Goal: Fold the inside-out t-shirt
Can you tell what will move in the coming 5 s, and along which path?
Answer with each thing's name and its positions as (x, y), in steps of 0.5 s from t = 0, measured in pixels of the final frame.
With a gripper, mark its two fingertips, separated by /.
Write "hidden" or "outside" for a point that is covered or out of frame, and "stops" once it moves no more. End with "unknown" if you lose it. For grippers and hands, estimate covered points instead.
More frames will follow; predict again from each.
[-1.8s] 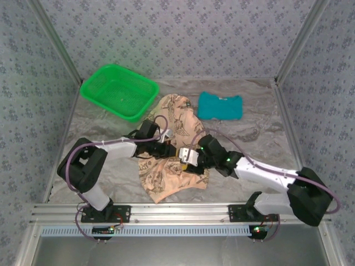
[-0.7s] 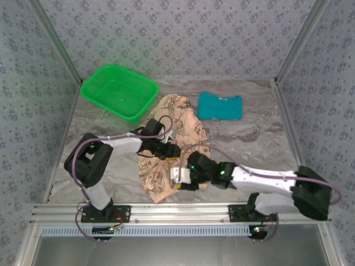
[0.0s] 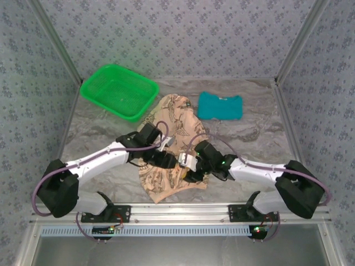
robot's left gripper: (169, 165)/(176, 166) (169, 175)/(177, 179) (159, 167)/(162, 168) (167, 164)/(177, 166) (174, 164)/(174, 164) (180, 162)/(180, 162) (180, 161)/(181, 161) (182, 163)/(182, 163) (180, 160)/(182, 162) (177, 165)/(180, 168) (177, 168)/(177, 168)
robot's right gripper: (182, 176)/(184, 168) (185, 164)/(185, 164) (184, 163)/(184, 162) (184, 164)/(184, 164) (187, 162)/(187, 162) (186, 171)/(187, 166) (186, 167)/(189, 157) (182, 164)/(182, 163) (187, 162)/(187, 162) (185, 166)/(186, 160) (185, 169)/(185, 163)

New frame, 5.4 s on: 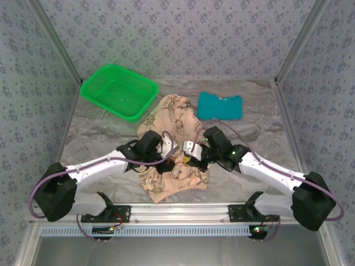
robot's left gripper: (175, 166)/(175, 166) (164, 158)/(174, 164) (164, 157)/(173, 163) (173, 159)/(174, 159) (175, 154)/(176, 154) (166, 151)/(166, 151) (150, 149)/(150, 149) (137, 147)/(145, 143) (139, 152)/(150, 149) (153, 159)/(164, 165) (168, 166)/(173, 178)
robot's right gripper: (185, 161)/(185, 160) (175, 156)/(176, 154) (188, 151)/(191, 144) (187, 157)/(190, 149) (180, 173)/(180, 164) (185, 174)/(185, 166) (187, 164)/(191, 155) (182, 182)/(182, 172) (178, 194)/(176, 185) (181, 183)/(181, 183) (182, 171)/(182, 171)

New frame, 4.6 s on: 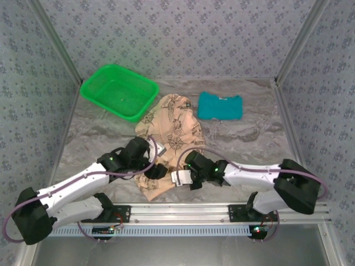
robot's left gripper: (157, 161)/(166, 169) (171, 168)/(177, 181) (169, 170)/(175, 182) (172, 169)/(177, 184) (168, 162)/(176, 179) (138, 151)/(152, 148) (141, 156)/(149, 152) (154, 144)/(154, 144) (176, 161)/(179, 163) (167, 156)/(183, 164) (141, 159)/(157, 155)
robot's right gripper: (182, 180)/(181, 180) (184, 174)/(184, 173) (189, 178)/(188, 170) (184, 171)/(184, 171) (182, 172)/(182, 170) (184, 168)/(186, 160) (182, 160)/(183, 151) (184, 140)/(190, 131) (188, 112)/(198, 113) (203, 119)/(213, 120) (204, 123)/(214, 124)

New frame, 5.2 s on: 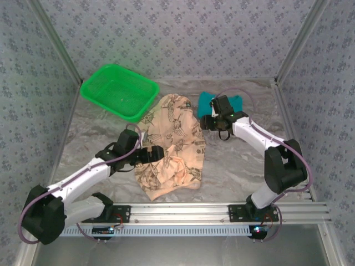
peach patterned t-shirt: (170, 147) (170, 147) (170, 147) (170, 147) (169, 154) (168, 161) (167, 158) (167, 134) (186, 136) (193, 127) (195, 116)
robot's left gripper: (147, 157)/(163, 154) (144, 158)/(159, 152) (154, 159)/(161, 156) (166, 159)/(166, 159) (169, 159)/(169, 159) (166, 158)/(166, 158) (159, 158)/(159, 158) (133, 113)/(133, 114) (139, 116)/(140, 116) (142, 106)/(142, 106) (138, 67)/(138, 67)
robot's right gripper: (204, 124)/(214, 124) (202, 124)/(212, 125) (201, 125)/(210, 125) (200, 125)/(209, 125) (182, 112)/(192, 113) (173, 122)/(183, 124) (176, 122)/(177, 122) (216, 89)/(216, 89) (254, 106)/(254, 106) (250, 117)/(251, 117) (251, 80)/(251, 80)

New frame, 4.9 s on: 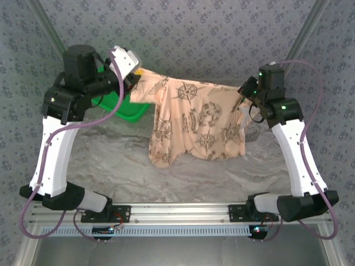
peach patterned t-shirt: (195, 117) (195, 111) (195, 105) (195, 102) (197, 112) (191, 135) (191, 135) (195, 135) (192, 142) stops
robot's left gripper: (140, 71)/(140, 72) (121, 86)/(121, 86) (135, 58)/(135, 59) (137, 38)/(137, 38) (152, 122)/(152, 122) (158, 159)/(163, 173) (141, 148)/(152, 149) (133, 158)/(144, 157) (135, 161)/(147, 158) (128, 159)/(139, 153) (131, 171)/(140, 165)
robot's right gripper: (248, 85)/(248, 85) (272, 87)/(273, 87) (265, 70)/(265, 71) (250, 47)/(250, 47) (240, 106)/(241, 106) (238, 152)/(248, 158) (245, 159)/(252, 166) (259, 164)/(260, 165) (256, 171)/(261, 176) (177, 188)/(178, 181) (164, 197)/(163, 195)

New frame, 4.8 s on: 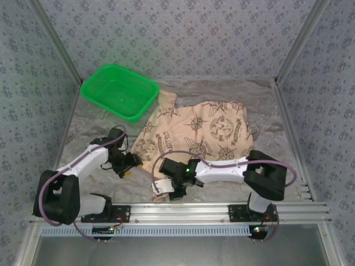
robot's left gripper: (131, 174)/(140, 167) (129, 169)/(130, 169) (128, 165)/(137, 162) (134, 170)/(140, 168) (133, 170)/(142, 165) (120, 162)/(134, 155) (130, 177)/(140, 173) (132, 180)/(134, 178) (149, 169)/(161, 173) (165, 191)/(169, 205) (169, 192)/(171, 205)
robot's right gripper: (170, 197)/(168, 190) (160, 198)/(160, 197) (175, 199)/(173, 194) (158, 205)/(153, 197) (152, 205)/(152, 204) (137, 200)/(136, 200) (158, 171)/(158, 163) (226, 158)/(236, 164) (244, 171)/(251, 183) (244, 176)/(250, 188) (244, 175)/(250, 186)

